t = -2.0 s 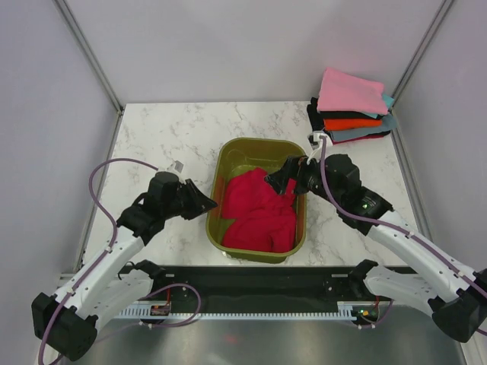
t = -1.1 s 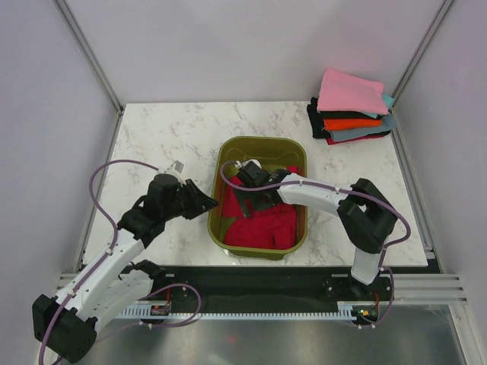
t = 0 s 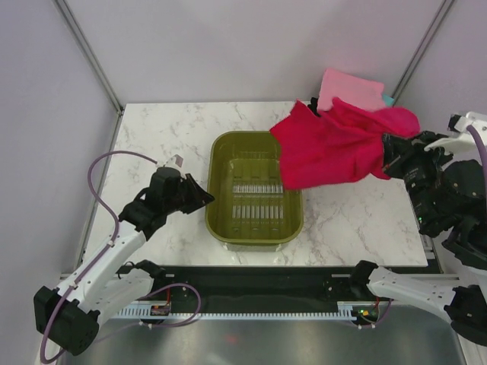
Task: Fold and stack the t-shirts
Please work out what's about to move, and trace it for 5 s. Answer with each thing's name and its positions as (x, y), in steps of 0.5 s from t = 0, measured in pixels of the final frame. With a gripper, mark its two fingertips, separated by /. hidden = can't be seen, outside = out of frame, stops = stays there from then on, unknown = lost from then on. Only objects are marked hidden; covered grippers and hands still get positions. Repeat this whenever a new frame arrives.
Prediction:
red t-shirt: (341, 144) (369, 148) (374, 107) (392, 120) (338, 122) (213, 150) (231, 195) (231, 196) (231, 196) (231, 196) (229, 183)
olive green plastic bin: (255, 189) (295, 191) (367, 196) (413, 196) (412, 204) stops
robot's left gripper: (210, 198)/(212, 197) (239, 196)/(241, 196) (322, 193)/(324, 192) (365, 208)/(371, 206) (325, 187)/(337, 184) (176, 151)/(195, 140) (166, 196)/(188, 187) (214, 158)/(231, 156) (240, 159)/(255, 162) (247, 158)/(250, 159) (208, 107)/(208, 107)
robot's right gripper: (385, 133)/(385, 133) (400, 105)/(400, 105) (417, 49)/(417, 49) (448, 58)/(448, 58) (381, 40)/(381, 40) (289, 129)/(320, 130) (269, 145)/(295, 145) (277, 172)/(302, 173) (303, 172)/(329, 175) (302, 179)/(328, 182) (264, 207)/(287, 202)

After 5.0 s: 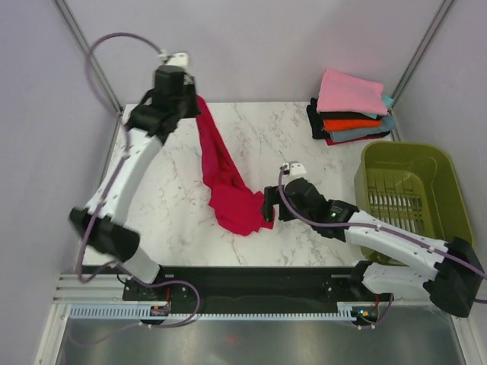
red t-shirt: (229, 182) (220, 191) (221, 192) (221, 192) (224, 181) (232, 176) (240, 192) (240, 172) (240, 167) stops
robot's left gripper: (199, 105)/(199, 105) (174, 187)/(174, 187) (175, 177)/(175, 177) (176, 177)/(176, 177) (160, 151)/(160, 151) (124, 135)/(124, 135) (153, 178)/(153, 178) (145, 168)/(145, 168) (160, 176)/(160, 176) stops
robot's right gripper: (262, 209)/(285, 203) (248, 210)/(270, 205) (268, 182)/(287, 185) (268, 190)/(280, 193) (282, 168)/(282, 168) (326, 137)/(326, 137) (311, 152)/(311, 152) (281, 73)/(304, 77) (291, 170)/(314, 173) (289, 197)/(309, 200) (290, 196)/(291, 196)

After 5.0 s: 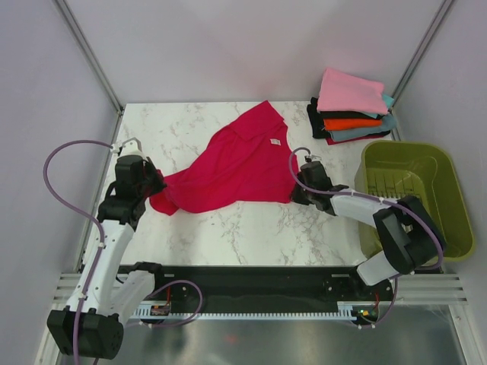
red t-shirt: (240, 167) (237, 159) (232, 162) (233, 166) (252, 167) (250, 164) (250, 165) (247, 169) (245, 173) (242, 181) (242, 186)
robot's left gripper: (161, 177)/(161, 177) (133, 126)/(133, 126) (82, 113)/(82, 113) (137, 117)/(159, 113) (134, 146)/(155, 140) (152, 177)/(170, 170) (153, 185)/(166, 179) (159, 186)/(160, 185) (154, 187)/(154, 187) (145, 190)/(145, 190) (128, 201)/(152, 189)
robot's right gripper: (290, 196)/(290, 196) (318, 122)/(318, 122) (415, 102)/(415, 102) (290, 93)/(313, 100) (298, 112)/(322, 119) (289, 174)/(310, 178) (294, 189)/(315, 193) (296, 199)/(317, 204) (295, 205)/(315, 210) (294, 223)/(315, 229) (292, 192)/(315, 198)

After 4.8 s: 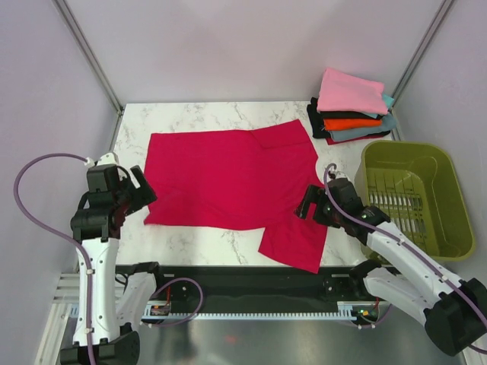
robot's left gripper: (129, 203)/(152, 192) (146, 200)/(165, 192) (150, 198)/(167, 192) (152, 198)/(167, 192) stops
robot's right gripper: (295, 212)/(317, 218) (283, 146)/(302, 150) (295, 124)/(307, 127) (306, 135)/(317, 137) (305, 136)/(314, 138) (303, 140)/(309, 141) (303, 139)/(307, 139) (301, 136)/(309, 137) (298, 136)/(307, 136) (301, 135)/(311, 135) (300, 139)/(307, 139)

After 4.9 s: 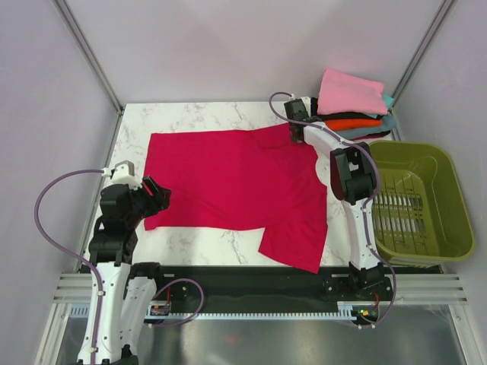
robot's right gripper: (300, 138)/(308, 138) (304, 139)/(304, 139) (303, 139)/(303, 139) (291, 105)/(291, 105) (284, 96)/(299, 107) (264, 85)/(286, 90) (265, 136)/(280, 137) (265, 140)/(274, 141) (266, 140)/(270, 141) (264, 126)/(264, 126) (245, 111)/(264, 111)

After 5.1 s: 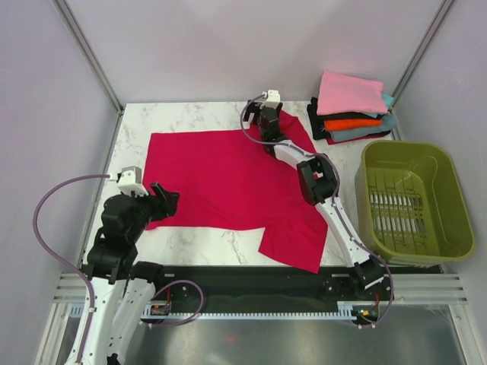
robot's left gripper: (160, 196)/(177, 193) (159, 196)/(177, 193) (159, 195)/(176, 193) (159, 196)/(176, 193) (159, 196)/(176, 193) (160, 196)/(177, 194) (160, 196)/(177, 194) (157, 196)/(174, 193) (155, 203)/(176, 194) (141, 219)/(155, 202) (149, 230)/(157, 217)
robot's right gripper: (248, 107)/(267, 108) (269, 73)/(285, 74) (273, 109)/(283, 109) (275, 121)/(283, 121) (279, 121)/(283, 121) (282, 119)/(282, 119) (275, 102)/(280, 102) (266, 82)/(287, 84) (266, 117)/(290, 117) (276, 178)/(297, 177) (279, 190)/(300, 189)

